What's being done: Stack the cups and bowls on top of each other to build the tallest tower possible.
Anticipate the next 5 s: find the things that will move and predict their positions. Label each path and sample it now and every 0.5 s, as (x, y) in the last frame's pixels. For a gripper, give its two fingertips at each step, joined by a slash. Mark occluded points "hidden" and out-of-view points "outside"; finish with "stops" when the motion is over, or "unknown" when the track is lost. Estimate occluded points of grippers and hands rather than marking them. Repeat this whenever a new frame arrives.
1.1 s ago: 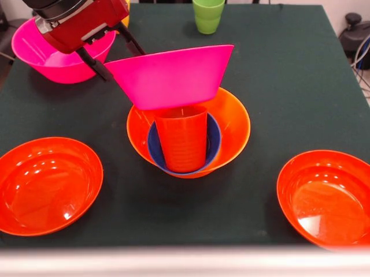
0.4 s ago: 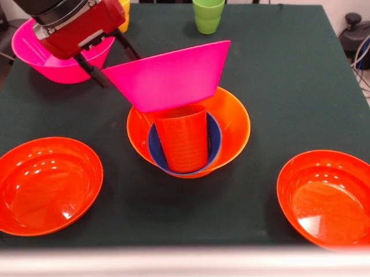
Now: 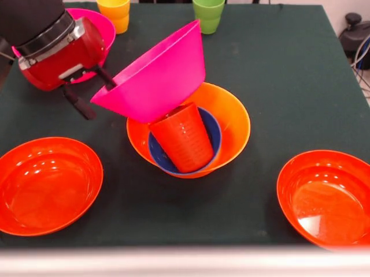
pink bowl: (155, 77) (164, 85) (174, 85) (173, 81) (167, 83) (161, 83) stops
red-orange cup: (182, 137) (215, 135) (228, 139) (206, 136) (199, 141) stops
small blue bowl: (184, 140) (215, 141) (227, 144) (208, 138) (202, 143) stops
deep orange bowl: (188, 129) (179, 137) (181, 140) (182, 135) stops
gripper: (122, 99)/(100, 112) (115, 112)/(112, 114) (121, 110)/(118, 111) (137, 76)/(122, 86) (148, 58)/(121, 74) (150, 27)/(121, 43) (137, 23)/(105, 37) (162, 48)/(129, 60) (200, 64)/(169, 75) (239, 86)/(211, 97) (242, 120)/(217, 131)

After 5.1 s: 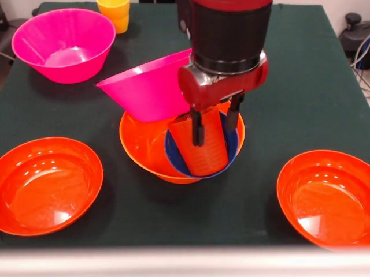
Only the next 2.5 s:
pink bowl: (162, 83) (162, 81) (165, 77) (183, 84) (187, 85) (187, 85)
red-orange cup: (199, 141) (182, 140) (156, 144) stops
small blue bowl: (201, 143) (188, 141) (171, 143) stops
gripper: (234, 128)/(210, 139) (206, 136)/(181, 146) (164, 135)/(138, 144) (125, 129)/(98, 136) (102, 113)/(76, 120) (120, 94)/(93, 103)

